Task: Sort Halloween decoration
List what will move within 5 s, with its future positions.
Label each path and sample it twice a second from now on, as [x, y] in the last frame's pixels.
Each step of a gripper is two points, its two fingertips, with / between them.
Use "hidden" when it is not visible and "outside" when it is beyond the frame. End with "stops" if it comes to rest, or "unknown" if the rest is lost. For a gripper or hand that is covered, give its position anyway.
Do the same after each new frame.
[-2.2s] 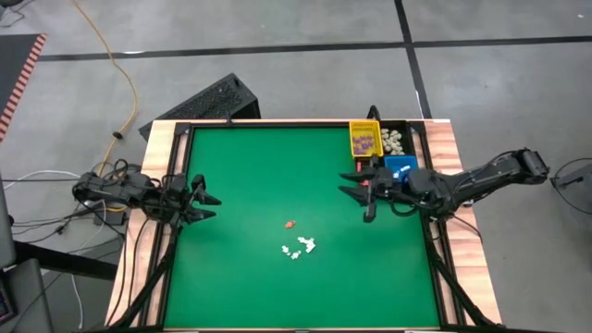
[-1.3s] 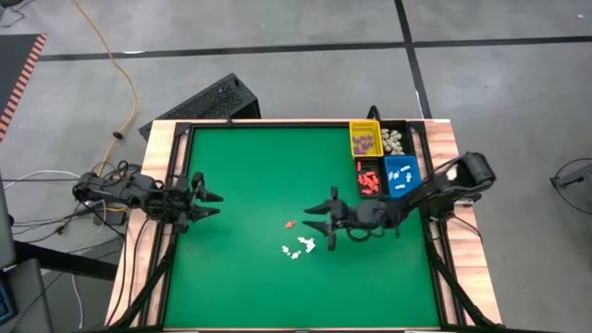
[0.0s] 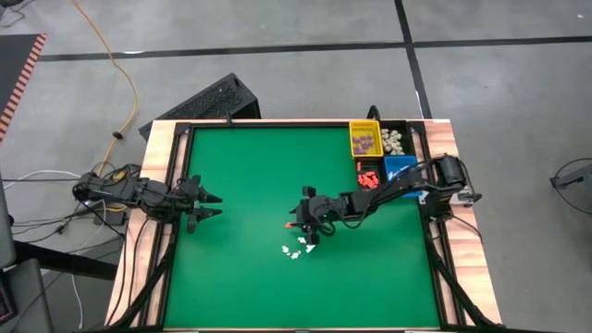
orange pumpkin decoration: [290, 224] [290, 224] [290, 224] [290, 224] [290, 214] hidden [339, 218] hidden hidden hidden hidden
robot's left gripper: [222, 201]/[222, 211] [222, 200]/[222, 210] [222, 200]/[222, 210] [222, 201]/[222, 210] [222, 201]/[222, 210] [221, 202]/[221, 211] [221, 188]/[223, 196] [220, 183]/[223, 188] stops
robot's right gripper: [290, 225]/[290, 213] [287, 228]/[285, 217] [290, 230]/[288, 219] [292, 226]/[292, 223] [292, 206]/[292, 205] [338, 168]/[339, 167] [364, 169]/[365, 168] [340, 211]/[344, 207] [336, 223]/[343, 218] [339, 220]/[340, 219] [351, 207]/[352, 206]

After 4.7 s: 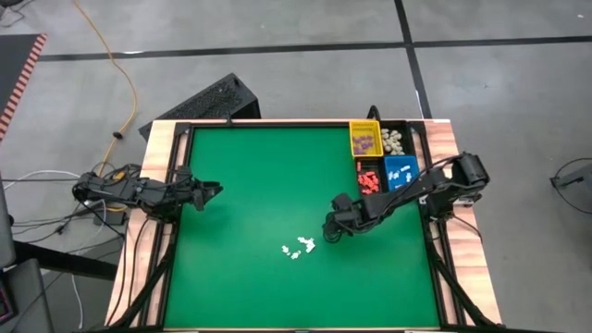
robot's right gripper: [340, 219]/[341, 218] [363, 189]/[364, 189] [372, 171]/[380, 168] [343, 176]/[352, 171] [326, 190]/[332, 185] [326, 196]/[331, 191] [324, 220]/[327, 212] [319, 245]/[319, 236] [310, 275]/[310, 266] [301, 274]/[301, 262] [309, 258]/[309, 246]

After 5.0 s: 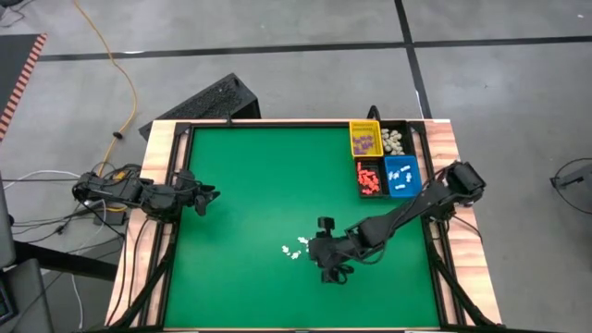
robot's left gripper: [215, 188]/[220, 193] [215, 188]/[219, 193] [215, 188]/[219, 193] [224, 195]/[223, 204] [217, 202]/[212, 213] [220, 202]/[215, 213] stops
robot's right gripper: [309, 258]/[309, 246] [309, 252]/[308, 241] [310, 253]/[309, 243] [310, 254]/[309, 243] [311, 256]/[309, 245] [310, 262]/[308, 251] [308, 254]/[305, 244] [311, 265]/[308, 254] [317, 257]/[315, 247] [317, 250]/[317, 250] [326, 217]/[326, 217]

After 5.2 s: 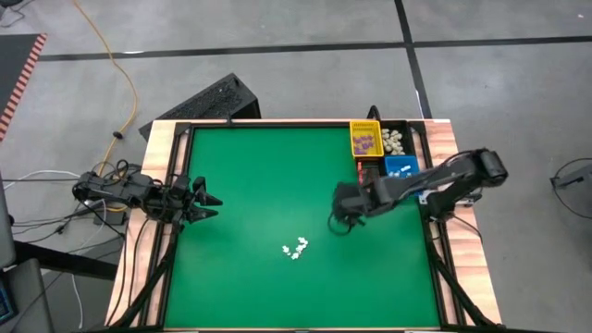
robot's left gripper: [222, 204]/[218, 212] [222, 203]/[218, 211] [223, 197]/[220, 205] [218, 195]/[214, 206] [224, 205]/[221, 215] [227, 206]/[224, 216] [231, 210]/[228, 220] stops
robot's right gripper: [347, 192]/[347, 192] [396, 161]/[397, 161] [402, 163]/[406, 163] [352, 174]/[359, 168] [313, 225]/[315, 215] [296, 236]/[299, 227] [299, 239]/[302, 230] [300, 242]/[302, 233] [301, 243]/[304, 234] [305, 246]/[307, 240] [304, 239]/[304, 238]

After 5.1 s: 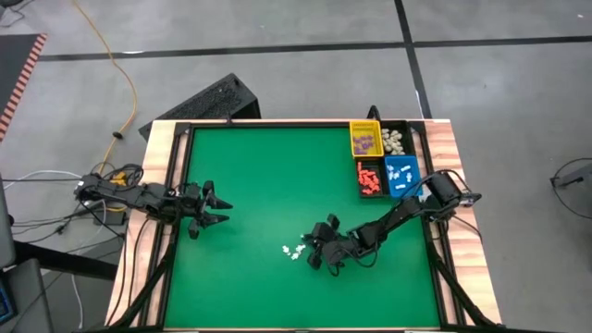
white ghost decoration: [304, 238] [325, 203] hidden hidden hidden hidden hidden [395, 173] stops
white ghost decoration: [301, 248] [301, 248] [301, 248] [301, 248] [301, 248] [301, 248] [301, 248] [300, 248] [299, 249] [304, 247] [317, 241]
white ghost decoration: [296, 254] [296, 254] [296, 254] [296, 254] [296, 254] [296, 254] [296, 254] [295, 255] [293, 256] [299, 252] [313, 245]
robot's right gripper: [305, 234]/[305, 233] [324, 203]/[325, 203] [370, 179]/[371, 178] [398, 169]/[399, 169] [400, 168]/[407, 169] [375, 168]/[386, 166] [306, 231]/[308, 220] [299, 256]/[297, 245] [300, 254]/[299, 246] [302, 253]/[302, 251] [317, 243]/[317, 240]

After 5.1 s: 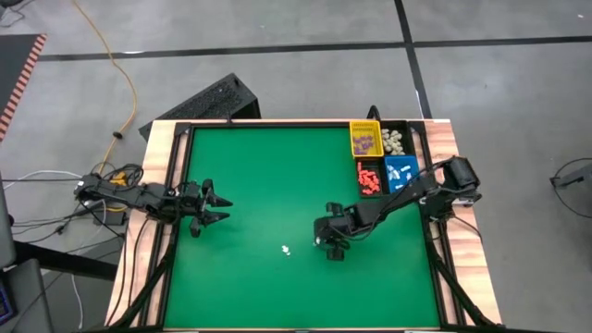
white ghost decoration: [319, 240] hidden hidden hidden hidden hidden hidden hidden [403, 182] stops
robot's right gripper: [322, 240]/[322, 236] [327, 237]/[327, 232] [328, 223]/[329, 220] [376, 170]/[379, 168] [403, 156]/[406, 156] [405, 170]/[412, 171] [384, 169]/[397, 167] [331, 207]/[335, 196] [316, 244]/[314, 231] [317, 250]/[314, 238] [316, 244]/[314, 235]

